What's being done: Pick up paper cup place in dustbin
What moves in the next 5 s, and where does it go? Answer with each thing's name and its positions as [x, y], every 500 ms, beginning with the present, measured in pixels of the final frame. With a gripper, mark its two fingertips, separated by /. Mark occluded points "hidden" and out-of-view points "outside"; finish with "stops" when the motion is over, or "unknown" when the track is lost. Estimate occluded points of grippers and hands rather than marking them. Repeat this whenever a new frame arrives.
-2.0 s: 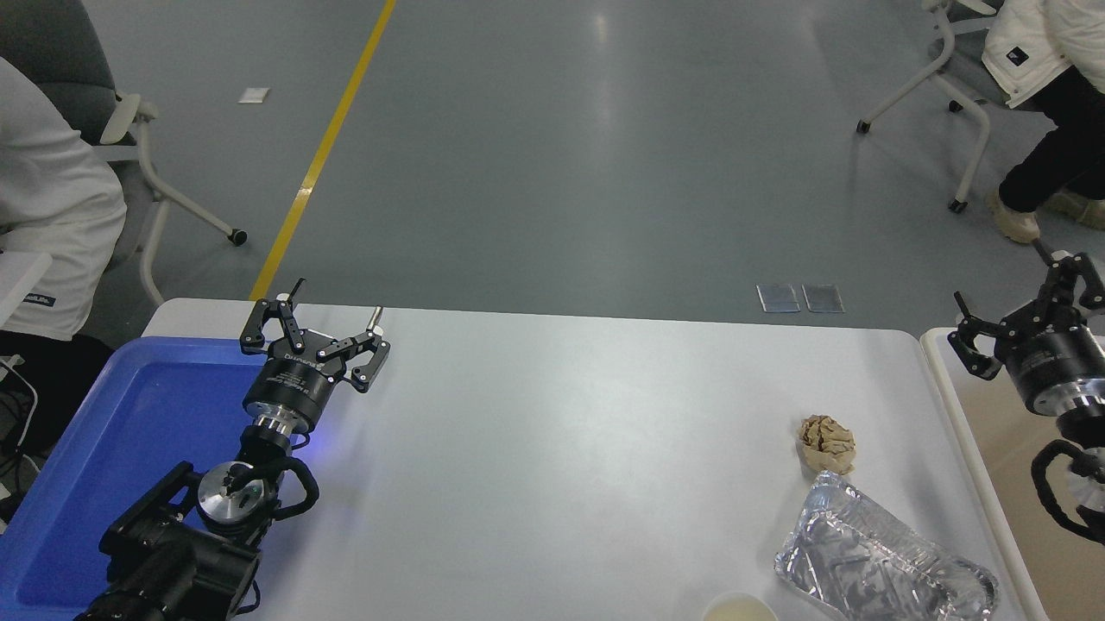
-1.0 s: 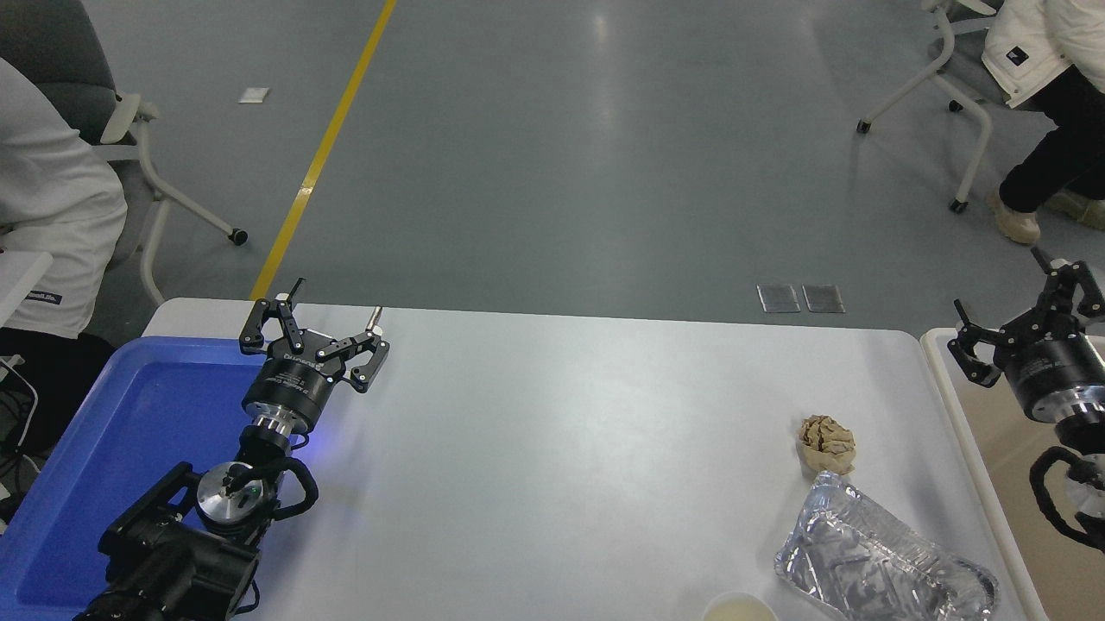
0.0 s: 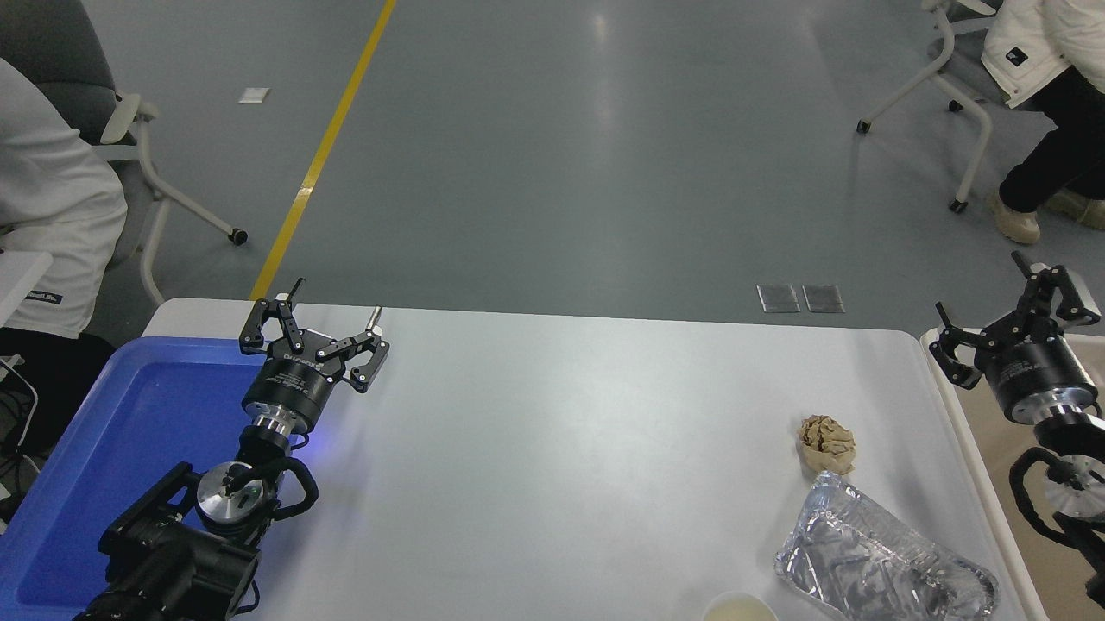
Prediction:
robot's right gripper: [1013, 261]/[943, 307] [1008, 259]/[938, 305] [1003, 260]/[933, 306] [1004, 258]/[935, 305] outside/[1042, 269] outside [948, 79]/[1010, 117] [780, 267]/[854, 266] [777, 402]/[855, 401] [796, 478]/[876, 495] [740, 559]/[814, 557]

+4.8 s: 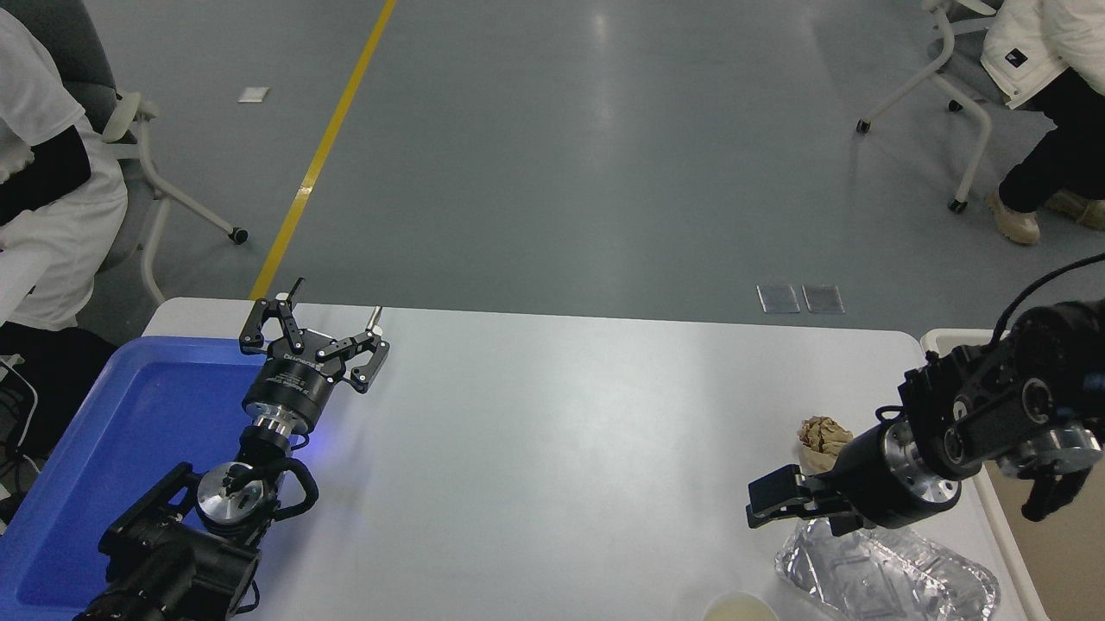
white paper cup: [739, 612] [739, 612] hidden hidden [743, 608] [750, 551] [756, 423] [765, 280] [862, 197] [1025, 224] hidden
robot's right gripper: [757, 520]/[833, 525] [724, 600]/[796, 592] [721, 619]/[788, 608] outside outside [774, 579]/[774, 579] [783, 416]/[783, 416] [794, 275]/[794, 275] [887, 198]/[887, 198] [1088, 220]/[1088, 220] outside

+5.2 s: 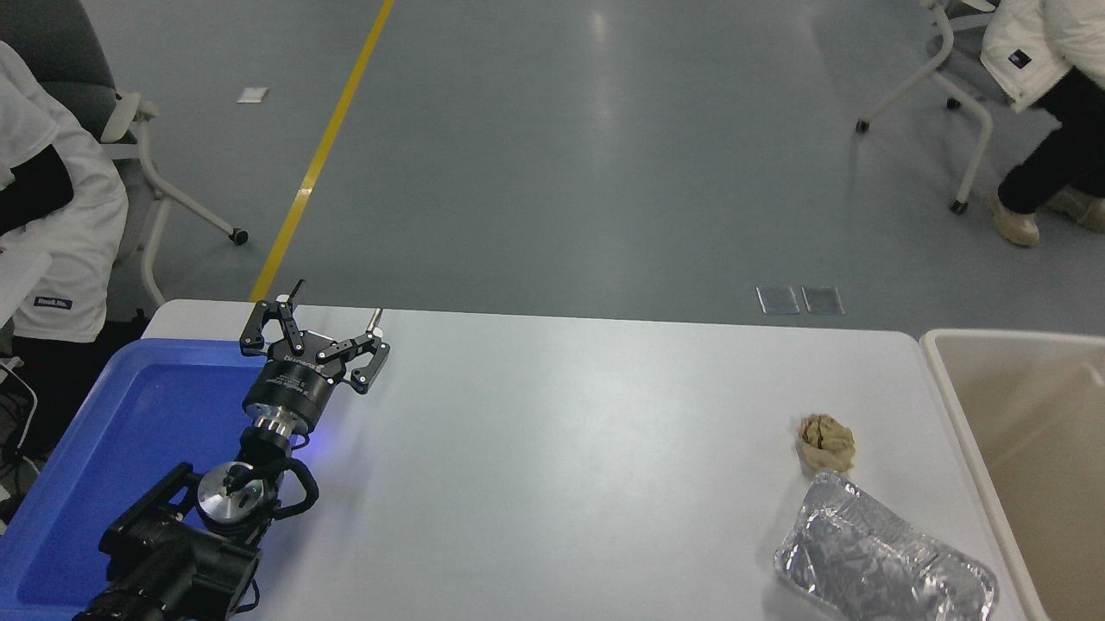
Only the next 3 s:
white paper cup: hidden [1088, 486] [1054, 530] hidden hidden hidden hidden
robot's right gripper: outside outside outside [1093, 439]/outside outside outside [923, 82]/[1011, 88]

